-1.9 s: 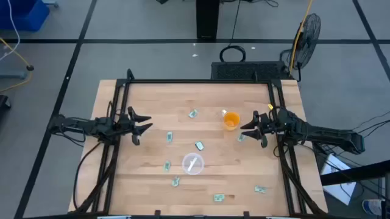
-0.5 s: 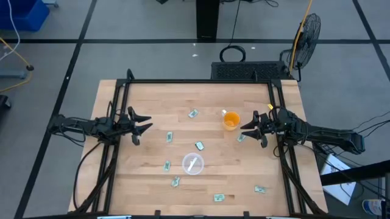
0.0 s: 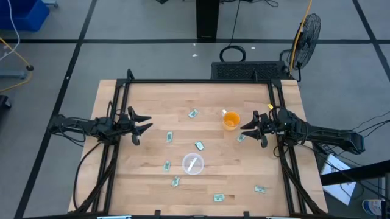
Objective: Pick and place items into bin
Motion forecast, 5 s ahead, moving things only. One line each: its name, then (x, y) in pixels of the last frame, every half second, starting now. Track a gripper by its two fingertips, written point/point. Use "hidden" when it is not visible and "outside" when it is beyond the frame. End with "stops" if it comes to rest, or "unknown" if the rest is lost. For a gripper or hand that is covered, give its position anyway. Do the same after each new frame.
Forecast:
robot's right gripper: (242, 134)/(241, 129) (242, 134)/(241, 129) (242, 134)/(241, 129) (242, 134)/(241, 129) (242, 134)/(241, 129) (242, 133)/(241, 129) (242, 133)/(241, 128) (243, 130)/(242, 124) stops

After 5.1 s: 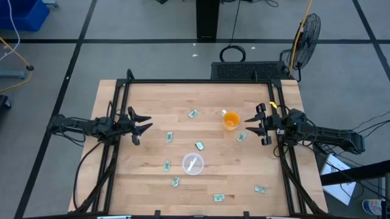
green wrapped candy: (169, 137) (169, 137) (169, 137) (169, 137) (169, 137) (169, 137) (169, 137) (169, 137) (172, 138) (180, 141) (176, 140)
robot's left gripper: (152, 118)/(153, 124) (152, 118)/(153, 124) (152, 118)/(153, 124) (147, 112)/(147, 118) (142, 102)/(145, 108) (159, 120)/(160, 126) (162, 130)/(164, 135) (165, 132)/(168, 136) (168, 134)/(168, 134) (182, 144)/(182, 144) (172, 138)/(173, 143)
robot's right gripper: (245, 128)/(244, 122) (245, 128)/(244, 122) (242, 126)/(241, 120) (238, 122)/(237, 117) (226, 124)/(226, 119) (219, 128)/(219, 123) (218, 119)/(218, 114) (219, 109)/(221, 104) stops

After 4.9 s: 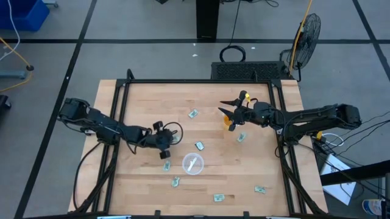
green wrapped candy: (175, 139) (179, 145) (183, 151) (186, 155) hidden hidden (189, 164) stops
robot's left gripper: (172, 137)/(173, 142) (170, 137)/(172, 141) (179, 142)/(179, 142) (187, 160)/(187, 160) (189, 167)/(189, 167) (188, 163)/(188, 165) (189, 149)/(189, 152) (178, 122)/(178, 125) (176, 112)/(176, 115) (174, 108)/(175, 111) (174, 106)/(175, 109)
robot's right gripper: (219, 106)/(220, 101) (219, 107)/(220, 101) (219, 106)/(220, 101) (219, 107)/(220, 101) (219, 107)/(220, 101) (219, 107)/(220, 101) (218, 109)/(220, 104) (221, 130)/(222, 124) (241, 138)/(243, 133) stops

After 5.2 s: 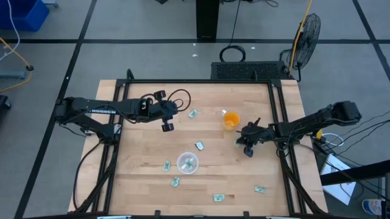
green wrapped candy: (237, 142) (213, 144) (192, 149) (189, 161) stops
robot's left gripper: (174, 106)/(175, 109) (174, 105)/(174, 108) (171, 101)/(172, 104) (171, 102)/(172, 105) (172, 104)/(173, 107) (172, 105)/(174, 107) (180, 115)/(181, 118) (185, 116)/(186, 119) (188, 112)/(190, 119) (189, 113)/(190, 116) (188, 115)/(188, 115)
robot's right gripper: (236, 142)/(236, 142) (213, 140)/(213, 139) (191, 151)/(191, 151) (189, 160)/(189, 159) (190, 161)/(189, 158) (191, 153)/(189, 148) (206, 117)/(207, 111) (219, 100)/(221, 95) (223, 90)/(227, 85) stops

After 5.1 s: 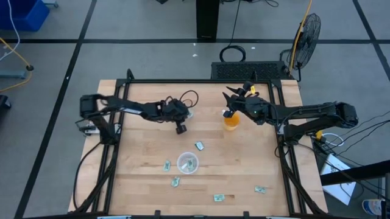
green wrapped candy: (190, 115) (186, 149) (182, 165) stops
robot's left gripper: (187, 117)/(187, 118) (184, 149)/(184, 150) (179, 170)/(178, 170) (180, 166)/(180, 167) (182, 161)/(182, 164) (181, 154)/(180, 157) (176, 140)/(176, 143) (178, 128)/(178, 132) (186, 115)/(186, 119) stops
robot's right gripper: (224, 91)/(227, 87) (224, 92)/(227, 87) (224, 92)/(227, 87) (224, 92)/(227, 87) (223, 92)/(227, 87) (213, 112)/(214, 106) (226, 127)/(227, 122) (251, 163)/(252, 159) (252, 192)/(254, 187) (257, 190)/(259, 185) (257, 189)/(258, 185)

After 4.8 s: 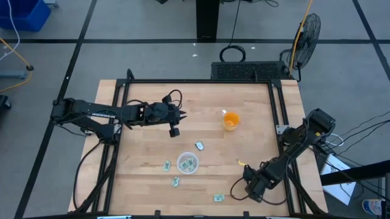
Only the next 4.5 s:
robot's left gripper: (186, 113)/(187, 116) (186, 112)/(187, 115) (186, 107)/(187, 110) (179, 105)/(180, 108) (177, 105)/(179, 107) (178, 105)/(179, 108) (178, 105)/(179, 107) (177, 107)/(178, 110) (168, 133)/(168, 136) (168, 154)/(167, 157)
robot's right gripper: (257, 189)/(259, 184) (251, 191)/(251, 190) (225, 167)/(225, 167) (194, 148)/(194, 148) (188, 158)/(188, 158) (191, 159)/(191, 159) (191, 161)/(190, 158) (194, 157)/(193, 152) (215, 147)/(214, 142) (230, 131)/(230, 127)

